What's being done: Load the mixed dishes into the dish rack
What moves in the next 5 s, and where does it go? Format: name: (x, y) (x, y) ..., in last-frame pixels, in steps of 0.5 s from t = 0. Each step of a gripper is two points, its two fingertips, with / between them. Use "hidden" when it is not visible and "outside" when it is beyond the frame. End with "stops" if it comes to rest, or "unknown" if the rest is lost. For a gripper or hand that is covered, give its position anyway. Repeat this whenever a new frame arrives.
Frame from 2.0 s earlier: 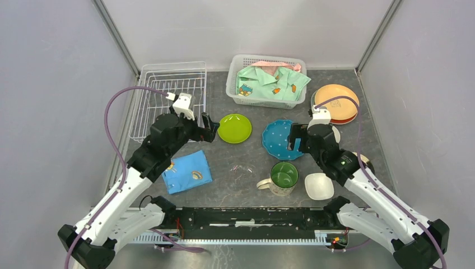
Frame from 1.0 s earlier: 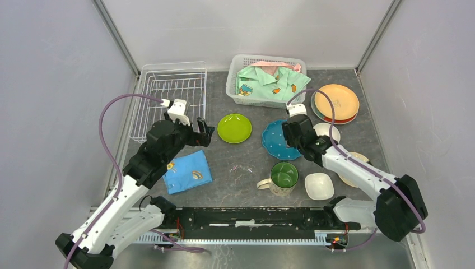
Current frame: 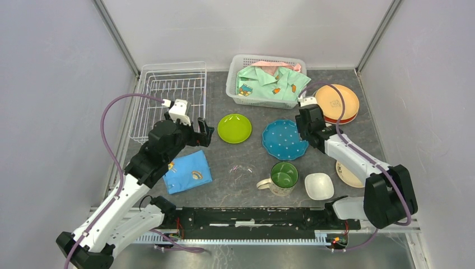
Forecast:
round white bowl: (327, 135) hidden hidden (331, 137) (325, 135) (323, 136) (324, 132) (324, 132) (310, 124) (294, 118) (271, 122)
left gripper: (214, 129)/(201, 118) (214, 129)/(201, 118) (214, 129)/(201, 118) (215, 129)/(202, 118) (215, 129)/(202, 118) (215, 129)/(203, 118) (215, 129)/(203, 118) (217, 129)/(205, 118) (227, 131)/(217, 116) (239, 134)/(230, 117) (254, 145)/(250, 125)
right gripper: (302, 140)/(298, 129) (306, 143)/(302, 133) (311, 141)/(307, 132) (326, 137)/(322, 130) (321, 133)/(316, 129) (326, 135)/(323, 131) (334, 138)/(329, 135) (331, 138)/(327, 134) (321, 129)/(318, 125) (309, 121)/(306, 118) (286, 125)/(283, 121)

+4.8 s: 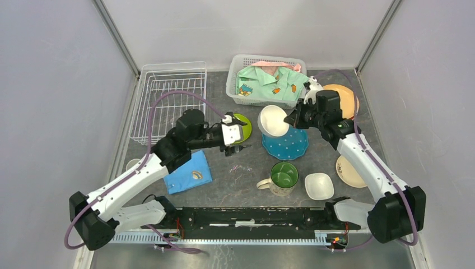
round white bowl: (273, 121) (267, 124) (261, 127) hidden hidden hidden hidden hidden (183, 105) (185, 104) (186, 102)
left gripper: (250, 146)/(246, 124) (261, 145)/(258, 127) (273, 144)/(270, 130) (265, 134)/(261, 122) (253, 122)/(247, 111) (240, 111)/(233, 100) (218, 108)/(214, 96) (194, 108)/(195, 94) (173, 108)/(178, 93) (175, 106)/(179, 92) (177, 105)/(181, 91)
right gripper: (287, 123)/(284, 120) (283, 127)/(280, 123) (279, 131)/(276, 126) (278, 131)/(274, 125) (279, 130)/(272, 123) (280, 129)/(271, 121) (284, 132)/(275, 123) (287, 135)/(279, 127) (291, 138)/(284, 130) stops

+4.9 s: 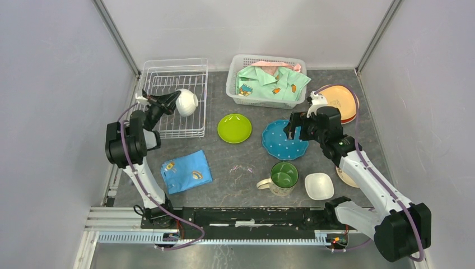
round white bowl: (186, 103) (187, 101) (188, 100) (189, 102) (184, 113) (178, 121) (180, 116) (186, 112) (190, 109) stops
left gripper: (177, 105)/(181, 91) (178, 102)/(183, 90) (180, 100)/(185, 89) (182, 99)/(187, 90) (180, 110)/(187, 101) (176, 117)/(183, 110) (177, 111)/(185, 104) (181, 106)/(188, 98) (183, 104)/(191, 96) stops

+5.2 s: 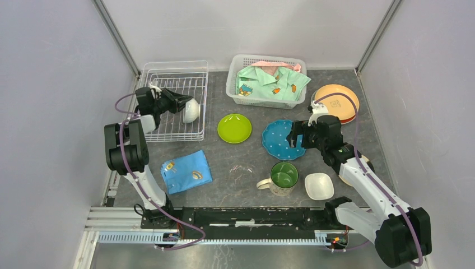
round white bowl: (191, 111) (185, 109) (186, 108) (195, 107) (194, 107) (193, 106) (191, 106) (190, 106) (187, 106) (185, 106) (182, 108)
left gripper: (186, 105)/(193, 97) (181, 104)/(189, 96) (181, 103)/(188, 95) (187, 103)/(194, 94) (186, 103)/(193, 94) (184, 104)/(190, 94) (182, 105)/(187, 95) (181, 105)/(186, 95) (177, 105)/(182, 95) (174, 104)/(180, 94) (169, 105)/(175, 95)

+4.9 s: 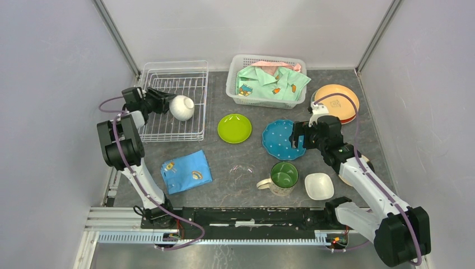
round white bowl: (182, 108) (179, 111) (180, 111) (183, 112) (186, 113) (187, 116) (189, 121) (189, 124) stops
left gripper: (170, 105)/(176, 95) (160, 110)/(164, 94) (171, 101)/(161, 81) (182, 98)/(170, 80) (187, 97)/(173, 79) (192, 98)/(177, 81) (196, 101)/(181, 82) (197, 96)/(181, 76) (199, 95)/(184, 74) (210, 115)/(196, 96) (209, 124)/(196, 109)
right gripper: (295, 149)/(289, 139) (295, 149)/(289, 140) (296, 149)/(290, 140) (296, 149)/(290, 140) (296, 150)/(290, 140) (296, 150)/(291, 141) (296, 151)/(291, 141) (296, 150)/(290, 141) (297, 150)/(291, 141) (305, 146)/(300, 140) (316, 144)/(309, 138)

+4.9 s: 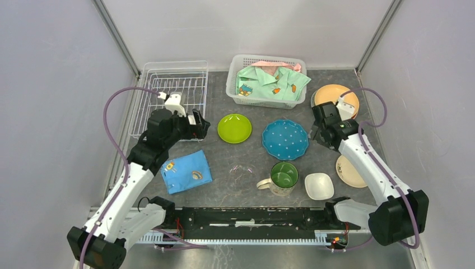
square green bowl with white interior: (319, 187) (319, 187) (319, 187) (324, 183) (329, 179) (312, 158) (288, 130) (269, 136) (253, 145) (249, 147) (246, 148)
left gripper: (209, 124)/(196, 109) (209, 125)/(195, 111) (208, 124)/(194, 111) (208, 124)/(194, 112) (209, 125)/(194, 113) (216, 122)/(198, 109) (224, 118)/(203, 104) (228, 134)/(222, 114) (232, 150)/(241, 125) (239, 153)/(246, 134) (244, 154)/(250, 141)
right gripper: (315, 142)/(309, 136) (321, 164)/(314, 158) (326, 181)/(311, 169) (327, 178)/(314, 167) (328, 174)/(317, 165) (311, 159)/(302, 152) (289, 140)/(282, 134) (274, 148)/(272, 142) (262, 158)/(264, 151) (258, 158)/(260, 150) (256, 157)/(257, 150)

